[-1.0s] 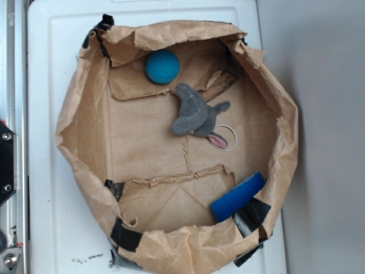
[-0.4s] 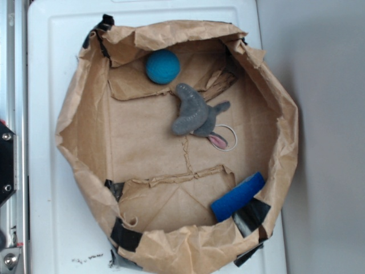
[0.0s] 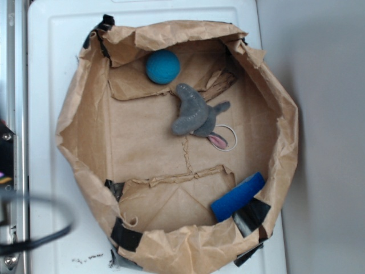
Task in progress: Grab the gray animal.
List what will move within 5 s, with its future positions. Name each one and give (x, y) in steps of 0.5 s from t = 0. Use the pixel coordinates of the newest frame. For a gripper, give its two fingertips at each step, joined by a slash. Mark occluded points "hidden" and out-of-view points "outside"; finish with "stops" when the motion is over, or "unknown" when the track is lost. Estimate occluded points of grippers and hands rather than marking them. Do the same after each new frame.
gray plush bunny: (197, 115) (197, 115) (197, 115) (197, 115) (197, 115) (197, 115) (201, 115) (208, 115) (212, 116) stops
black robot gripper: outside (189, 86)/(186, 147) (201, 83)/(197, 144) (185, 83)/(182, 142) (170, 83)/(166, 139) (175, 84)/(171, 138) (182, 90)/(180, 143) (185, 95)/(183, 143) (188, 107)/(185, 129) (177, 89)/(173, 144) (193, 88)/(189, 149)

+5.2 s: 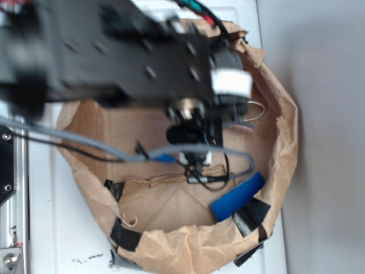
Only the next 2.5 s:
gray plush bunny: (211, 117) hidden hidden hidden hidden (220, 96)
black robot gripper: (202, 88)/(198, 150) (223, 94)/(220, 151) (230, 102)/(228, 139) (226, 105)/(224, 126) (218, 98)/(216, 120) (212, 93)/(210, 115)

